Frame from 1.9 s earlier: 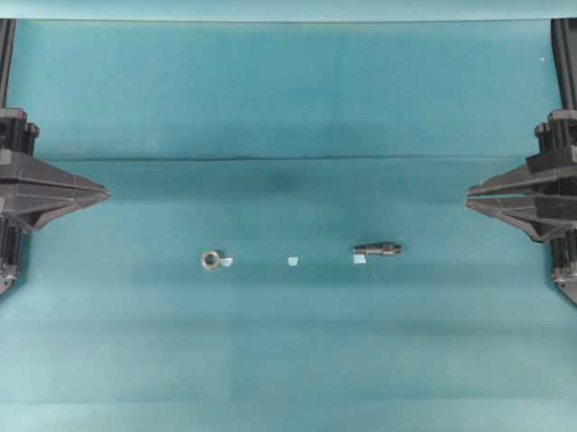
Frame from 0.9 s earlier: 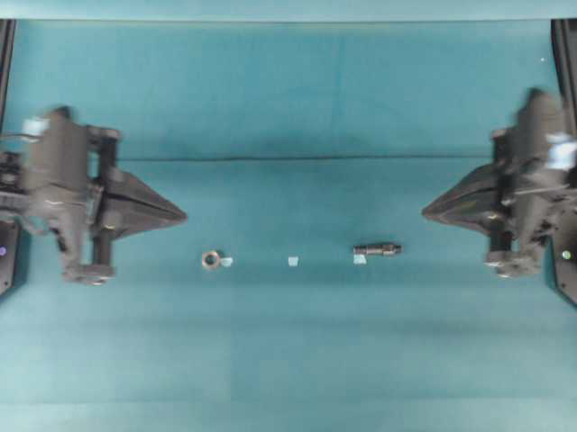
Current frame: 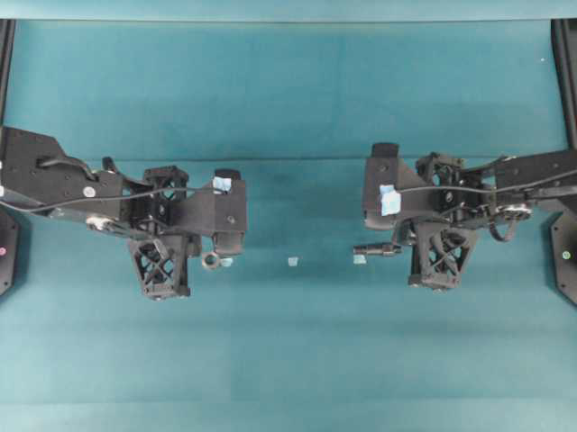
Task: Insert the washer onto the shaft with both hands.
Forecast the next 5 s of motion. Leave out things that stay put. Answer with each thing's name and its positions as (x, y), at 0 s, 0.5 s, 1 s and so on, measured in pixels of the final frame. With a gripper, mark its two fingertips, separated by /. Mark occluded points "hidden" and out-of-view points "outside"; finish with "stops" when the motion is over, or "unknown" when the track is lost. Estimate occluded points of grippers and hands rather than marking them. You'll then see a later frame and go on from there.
robot's left gripper: (207, 248)/(207, 249) (214, 248)/(214, 249) (214, 231)/(214, 268) (218, 227)/(218, 279) (218, 233)/(219, 283) (220, 235)/(221, 284) (220, 235)/(221, 285) (220, 237)/(220, 286) (218, 242)/(220, 281) (218, 253)/(219, 271) (218, 253)/(218, 272)
robot's right gripper: (397, 238)/(397, 238) (393, 242)/(393, 240) (389, 268)/(390, 214) (389, 267)/(389, 211) (390, 271)/(389, 216) (388, 274)/(388, 220) (387, 275)/(386, 222) (388, 274)/(387, 222) (388, 264)/(388, 234) (394, 247)/(394, 242) (393, 247)/(393, 242)

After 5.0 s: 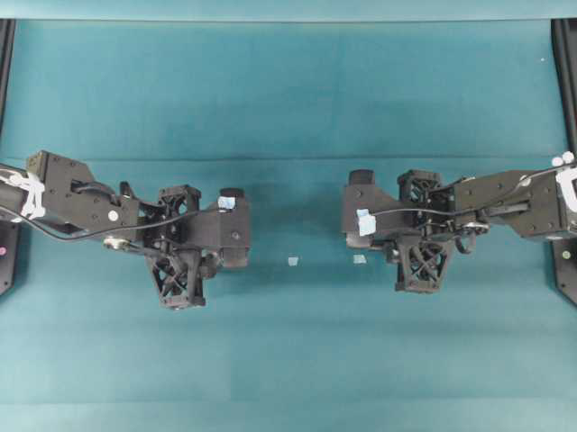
metal ring washer: (212, 258) (222, 260) (234, 258) (251, 251) (260, 247) (281, 247) (291, 250) (291, 250) (292, 251) (294, 254) (301, 255)
dark metal shaft: (376, 247) (364, 248) (357, 252) (358, 260) (342, 257) (341, 262) (336, 263) (326, 261) (318, 259) stops
robot's left gripper: (218, 253)/(218, 272) (228, 253)/(228, 272) (240, 247)/(240, 267) (255, 240)/(255, 261) (263, 235)/(264, 256) (280, 236)/(281, 256) (297, 238)/(298, 260) (297, 239)/(298, 260) (297, 240)/(298, 261) (296, 242)/(297, 263) (305, 243)/(306, 264)
robot's right gripper: (393, 247)/(393, 242) (384, 245)/(385, 240) (367, 260)/(367, 255) (371, 263)/(371, 258) (354, 261)/(354, 255) (352, 266)/(352, 260) (348, 266)/(348, 261) (338, 266)/(338, 261) (333, 265)/(333, 259) stops

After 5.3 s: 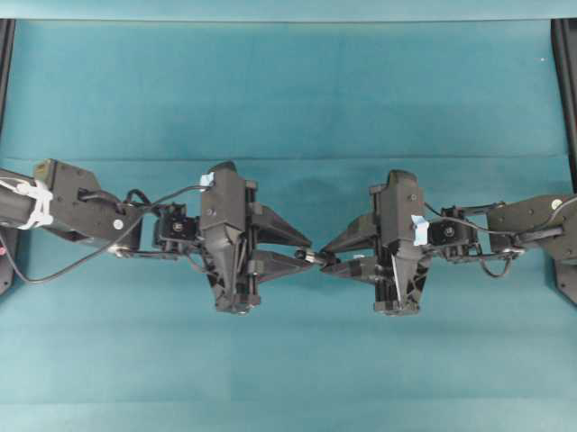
metal ring washer: (308, 257) (314, 258) (319, 260) (319, 261) (318, 261) (321, 264) stops
robot's left gripper: (310, 243)/(311, 264) (319, 247)/(320, 268) (322, 249)/(323, 270) (324, 248)/(325, 269) (320, 233)/(324, 289) (297, 231)/(300, 287) (245, 226)/(246, 283) (241, 224)/(241, 281) (235, 224)/(236, 281) stops

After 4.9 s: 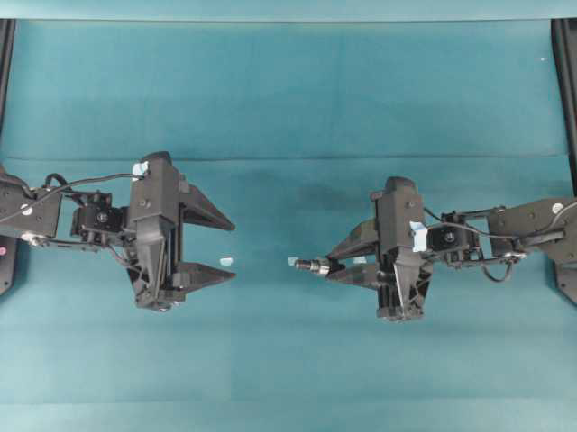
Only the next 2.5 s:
robot's left gripper: (235, 224)/(235, 281) (235, 224)/(236, 281) (230, 214)/(229, 274) (210, 216)/(207, 277) stops

